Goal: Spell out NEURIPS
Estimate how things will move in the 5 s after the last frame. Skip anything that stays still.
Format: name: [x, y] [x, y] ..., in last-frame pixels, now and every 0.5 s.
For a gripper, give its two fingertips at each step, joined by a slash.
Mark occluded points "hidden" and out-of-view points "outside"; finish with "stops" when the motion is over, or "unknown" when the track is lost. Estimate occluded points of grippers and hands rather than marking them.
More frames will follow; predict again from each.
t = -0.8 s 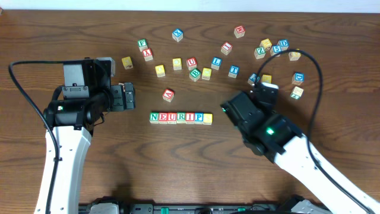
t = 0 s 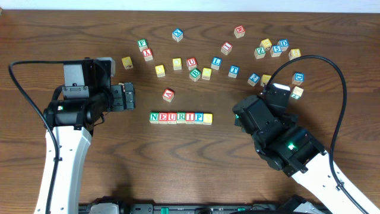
left gripper: [84, 92]/[131, 92] [84, 92]/[131, 92] [83, 92]/[130, 92] [80, 96]/[128, 98] [78, 103]/[127, 108] [84, 108]/[128, 115] [101, 115]/[136, 119] [105, 117]/[138, 121] stops
right gripper: [237, 118]/[278, 117] [236, 119]/[278, 117] [236, 119]/[278, 118] [236, 119]/[278, 118] [236, 119]/[278, 118] [236, 119]/[278, 118] [236, 119]/[278, 118] [236, 119]/[278, 118] [236, 119]/[278, 118] [230, 91]/[275, 100] [242, 84]/[284, 85]

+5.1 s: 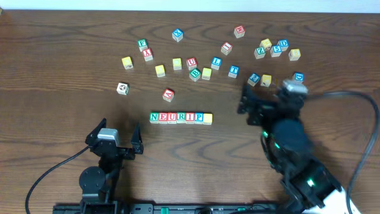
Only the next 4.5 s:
right gripper: [245, 84]/[286, 82] [263, 114]/[297, 114] [262, 122]/[295, 121] stops

